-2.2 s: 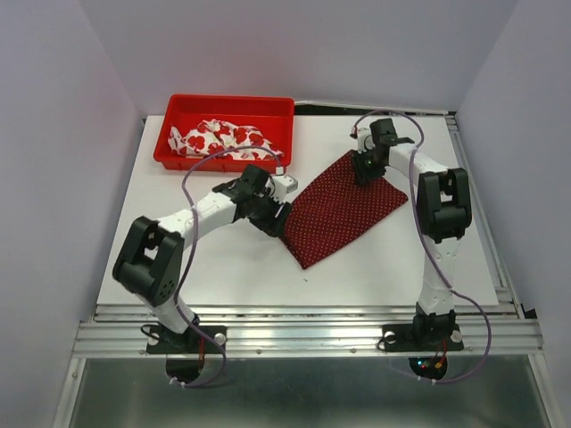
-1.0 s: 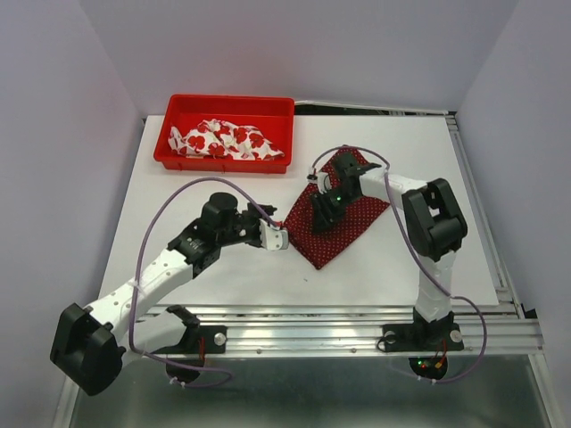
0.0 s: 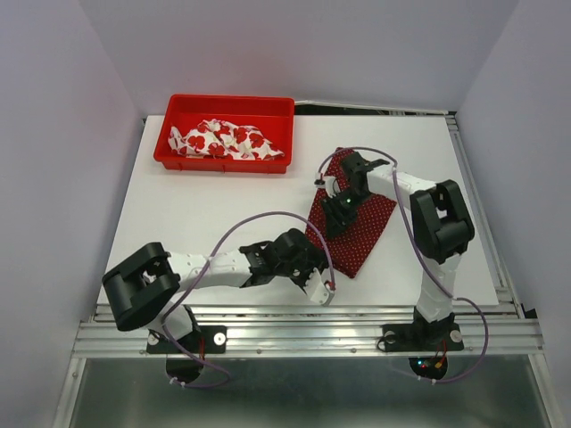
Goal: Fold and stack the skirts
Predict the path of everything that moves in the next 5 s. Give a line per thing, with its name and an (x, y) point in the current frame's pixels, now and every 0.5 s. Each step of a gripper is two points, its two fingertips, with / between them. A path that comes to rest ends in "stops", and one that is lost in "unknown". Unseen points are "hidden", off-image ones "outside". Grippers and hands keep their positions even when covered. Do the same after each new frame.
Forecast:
dark red polka-dot skirt: (350, 216) (349, 218) (347, 220) (344, 225) (339, 236) (334, 244) (331, 247) (330, 240) stops
robot's left gripper: (324, 253)/(315, 270) (328, 251)/(319, 267) (332, 251)/(324, 264) (325, 261)/(325, 261) (315, 281)/(315, 281) (315, 285)/(315, 285) (334, 249)/(334, 249) (335, 216)/(335, 216) (343, 206)/(339, 215) (332, 185)/(327, 206) (294, 188)/(312, 205)
robot's right gripper: (327, 238)/(332, 235) (324, 242)/(329, 240) (323, 243)/(327, 242) (321, 237)/(327, 236) (357, 177)/(365, 173) (353, 204)/(358, 201) (346, 216)/(349, 214) (343, 217)/(346, 215) (343, 217)/(346, 215) (341, 205)/(346, 202) (348, 180)/(361, 176)

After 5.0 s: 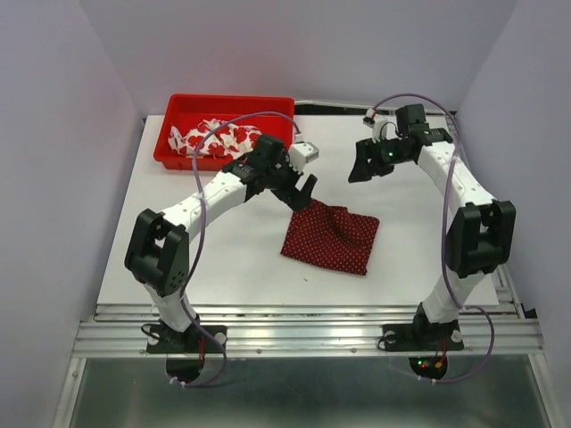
dark red polka-dot skirt: (330, 237) (330, 237) (330, 237) (330, 237) (330, 237) (330, 237) (346, 226) (363, 207) (367, 203) (367, 198) (373, 173)
robot's left gripper: (294, 188)/(311, 205) (315, 205)/(329, 209) (316, 219)/(329, 219) (311, 214)/(329, 216) (262, 130)/(291, 138) (226, 158)/(254, 159) (225, 164)/(254, 165) (225, 158)/(253, 161) (226, 159)/(254, 161) (226, 160)/(254, 162) (221, 161)/(249, 163)
robot's right gripper: (348, 180)/(361, 176) (325, 224)/(331, 222) (335, 230)/(340, 229) (360, 225)/(368, 224) (348, 209)/(371, 205) (318, 224)/(341, 223) (340, 228)/(358, 221) (364, 204)/(384, 191) (361, 174)/(388, 172) (355, 221)/(383, 220) (365, 188)/(391, 188)

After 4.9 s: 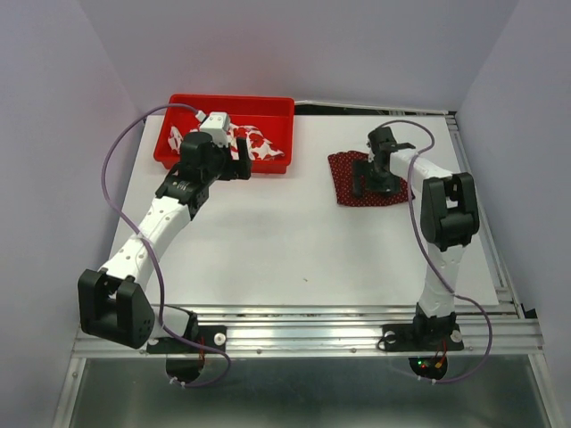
dark red polka-dot skirt: (370, 179) (385, 149) (387, 145) (388, 141) stops
white skirt with red flowers: (225, 142) (225, 142) (225, 142) (225, 142) (226, 141) (227, 141) (227, 113) (244, 134) (290, 241) (304, 227) (320, 242)
robot's left gripper: (222, 160)/(250, 162) (219, 166)/(247, 170) (214, 168)/(240, 170) (192, 114)/(221, 118) (196, 130)/(219, 132) (208, 138)/(212, 138) (206, 79)/(206, 79) (227, 54)/(227, 54) (301, 178)/(301, 178) (306, 157)/(306, 157) (346, 205)/(346, 205)
robot's right gripper: (360, 196)/(387, 195) (379, 165)/(404, 164) (379, 155)/(404, 155) (384, 122)/(411, 121) (377, 155)/(402, 153) (378, 162)/(403, 160) (378, 161)/(403, 158) (375, 163)/(399, 158) (370, 176)/(390, 169) (366, 185)/(383, 181) (366, 191)/(383, 186)

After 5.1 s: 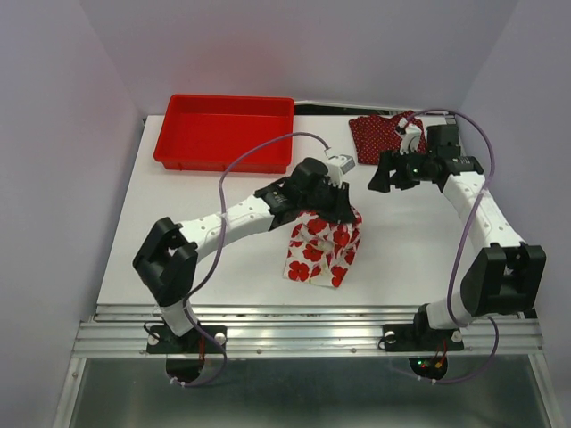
white skirt with red flowers: (323, 247) (330, 243) (330, 243) (330, 243) (330, 243) (329, 242) (300, 159) (318, 177) (324, 183) (334, 189) (340, 195)
robot's left gripper: (352, 216)/(355, 217) (288, 176)/(307, 185) (259, 218)/(277, 218) (252, 213)/(270, 211) (252, 211)/(270, 209) (250, 202)/(268, 203) (259, 189)/(277, 197) (255, 177)/(270, 196) (265, 185)/(279, 203) (266, 176)/(280, 195) (284, 178)/(290, 200)
robot's right gripper: (369, 185)/(388, 181) (356, 188)/(373, 182) (308, 226)/(319, 217) (312, 215)/(314, 213) (303, 213)/(314, 206) (314, 206)/(314, 206) (328, 92)/(328, 92) (332, 136)/(332, 136) (336, 136)/(336, 136) (355, 142)/(355, 142) (360, 147)/(360, 147)

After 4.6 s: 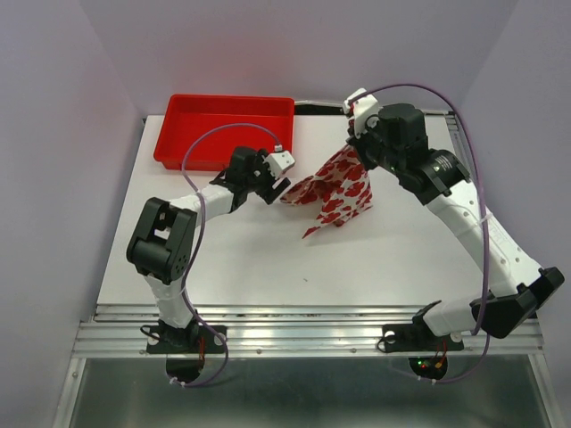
white skirt with red flowers: (335, 190) (341, 196) (345, 198) (339, 188) (326, 192) (312, 211) (321, 216) (319, 144) (299, 221) stops
robot's left gripper: (268, 172)/(282, 190) (284, 184)/(288, 207) (299, 192)/(298, 214) (286, 182)/(286, 182) (256, 138)/(256, 138) (242, 179)/(242, 179) (251, 166)/(251, 166) (249, 144)/(249, 144) (238, 221)/(244, 250) (255, 224)/(260, 234) (251, 230)/(255, 238)
robot's right gripper: (358, 143)/(358, 143) (360, 147)/(360, 147) (363, 146)/(363, 146) (388, 136)/(388, 136) (398, 128)/(398, 128) (395, 159)/(395, 159) (380, 145)/(380, 145) (387, 134)/(387, 134) (393, 237)/(401, 202) (357, 212)/(368, 193) (354, 237)/(364, 222)

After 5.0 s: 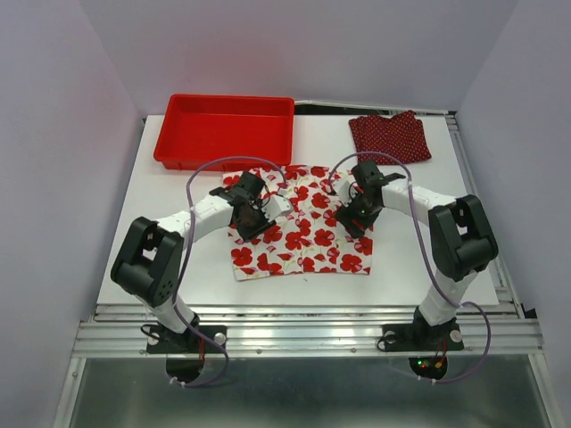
white skirt with red flowers: (299, 221) (302, 249) (314, 250) (331, 248) (327, 245) (322, 248) stops
robot's left gripper: (251, 230)/(255, 239) (259, 224)/(264, 230) (291, 199)/(296, 205) (294, 196)/(301, 205) (250, 199)/(257, 204) (272, 207)/(273, 208) (299, 193)/(303, 197) (266, 164)/(274, 174) (258, 187)/(267, 194) (254, 188)/(264, 193) (255, 186)/(266, 190)
robot's right gripper: (353, 238)/(364, 222) (342, 280)/(345, 259) (345, 240)/(355, 221) (368, 237)/(381, 225) (371, 246)/(381, 238) (367, 257)/(373, 249) (343, 281)/(346, 270) (354, 188)/(366, 173) (350, 175)/(360, 160) (355, 181)/(359, 172) (357, 177)/(357, 177)

